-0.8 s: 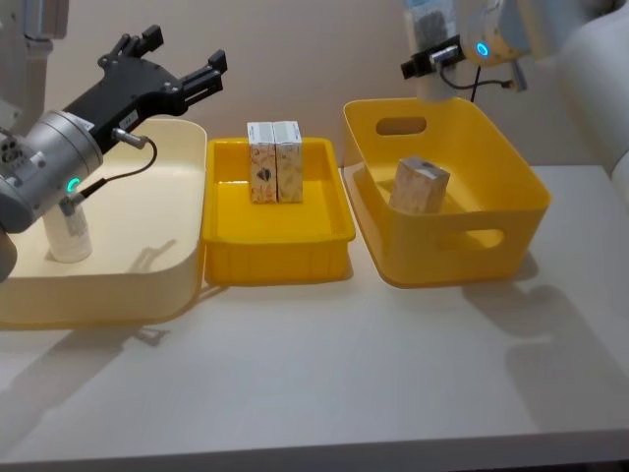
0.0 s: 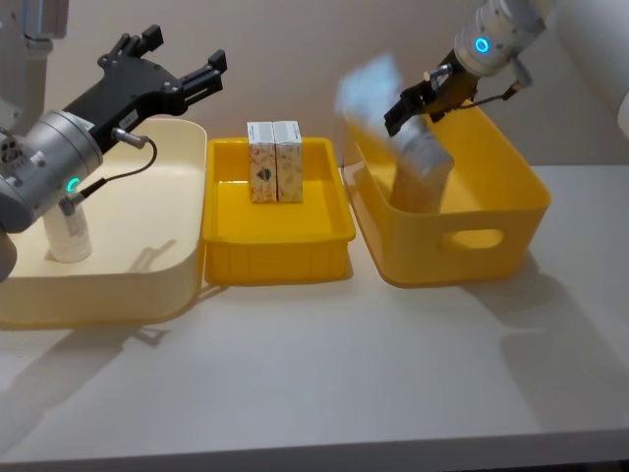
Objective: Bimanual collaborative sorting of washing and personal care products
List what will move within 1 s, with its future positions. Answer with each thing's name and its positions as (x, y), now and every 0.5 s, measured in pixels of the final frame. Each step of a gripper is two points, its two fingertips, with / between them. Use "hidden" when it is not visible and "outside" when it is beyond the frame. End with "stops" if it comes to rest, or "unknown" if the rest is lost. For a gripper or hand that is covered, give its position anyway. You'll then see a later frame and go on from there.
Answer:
clear bottle with blue label: (390, 116) (400, 218) (400, 220)
patterned carton box: (421, 190) (434, 198) (455, 221)
robot's right gripper: (395, 128)/(432, 115) (389, 157)/(438, 142) (391, 162)/(440, 149)

